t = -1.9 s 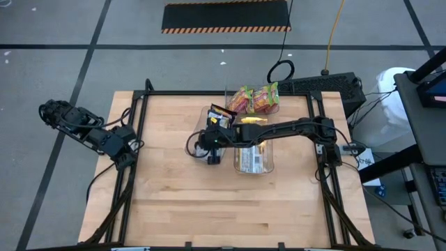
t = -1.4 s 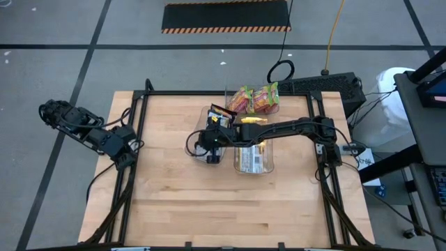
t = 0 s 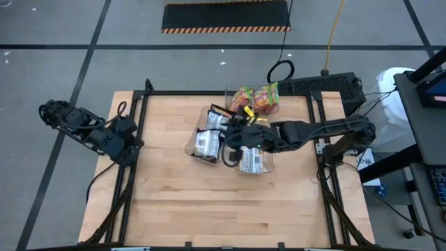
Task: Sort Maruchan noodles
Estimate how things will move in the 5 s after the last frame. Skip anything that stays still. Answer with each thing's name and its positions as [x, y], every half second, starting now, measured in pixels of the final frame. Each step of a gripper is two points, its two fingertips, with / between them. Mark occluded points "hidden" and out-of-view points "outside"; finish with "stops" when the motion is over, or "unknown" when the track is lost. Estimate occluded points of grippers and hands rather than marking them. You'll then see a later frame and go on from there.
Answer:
clear tray of black noodle packets: [210, 135] [210, 135] [210, 135] [210, 135] [210, 135] [213, 137] [216, 140] [219, 142] [219, 142] [218, 142] [212, 142]
robot's left gripper: [144, 144]/[144, 144] [154, 133]/[154, 134] [164, 127]/[164, 127] [176, 127]/[176, 127] [184, 129]/[185, 129] [193, 133]/[193, 134] [196, 140]/[196, 140] [202, 146]/[202, 146] [194, 144]/[194, 144] [189, 136]/[189, 136] [187, 135]/[187, 135]
robot's right gripper: [219, 129]/[220, 125] [250, 125]/[252, 120] [266, 125]/[268, 121] [285, 129]/[287, 125] [285, 132]/[287, 129] [277, 134]/[279, 131] [275, 131]/[277, 127] [275, 131]/[277, 127] [282, 138]/[284, 134] [275, 149]/[276, 146] [271, 147]/[272, 144]

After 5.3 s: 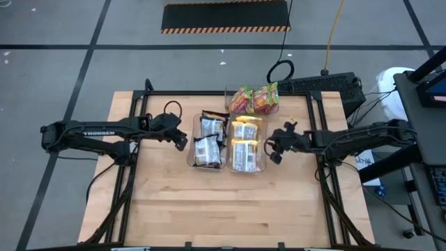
clear tray of pink-green noodle packets: [252, 100] [252, 100] [252, 100] [252, 100] [252, 100] [250, 100] [246, 100] [241, 100] [236, 100] stops
robot's left gripper: [187, 135]/[187, 135] [187, 135]/[187, 135] [185, 135]/[186, 135] [185, 135]/[185, 135] [185, 135]/[185, 135] [185, 135]/[185, 135] [185, 135]/[185, 135] [185, 135]/[185, 135] [185, 135]/[185, 135] [185, 135]/[185, 135] [180, 127]/[181, 127]
robot's right gripper: [267, 142]/[268, 139] [264, 138]/[266, 134] [272, 119]/[274, 116] [284, 105]/[287, 103] [283, 100]/[285, 97] [279, 102]/[281, 100] [271, 101]/[273, 99] [267, 100]/[269, 98] [260, 103]/[262, 100] [260, 98]/[261, 96] [274, 92]/[276, 89]

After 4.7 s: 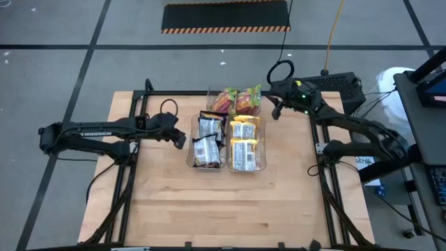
robot's left gripper: [185, 134]/[185, 134] [174, 125]/[175, 125] [156, 123]/[156, 123] [145, 123]/[145, 123] [145, 125]/[145, 125] [146, 125]/[146, 125] [157, 126]/[157, 126] [170, 129]/[170, 130] [173, 131]/[173, 132] [176, 134]/[176, 134] [177, 135]/[177, 135]
robot's right gripper: [264, 95]/[266, 92] [280, 95]/[282, 91] [288, 103]/[290, 100] [296, 109]/[298, 105] [303, 114]/[305, 111] [305, 117]/[306, 114] [294, 118]/[295, 114] [287, 119]/[288, 116] [286, 120]/[287, 117] [283, 123]/[285, 120] [283, 123]/[284, 121]

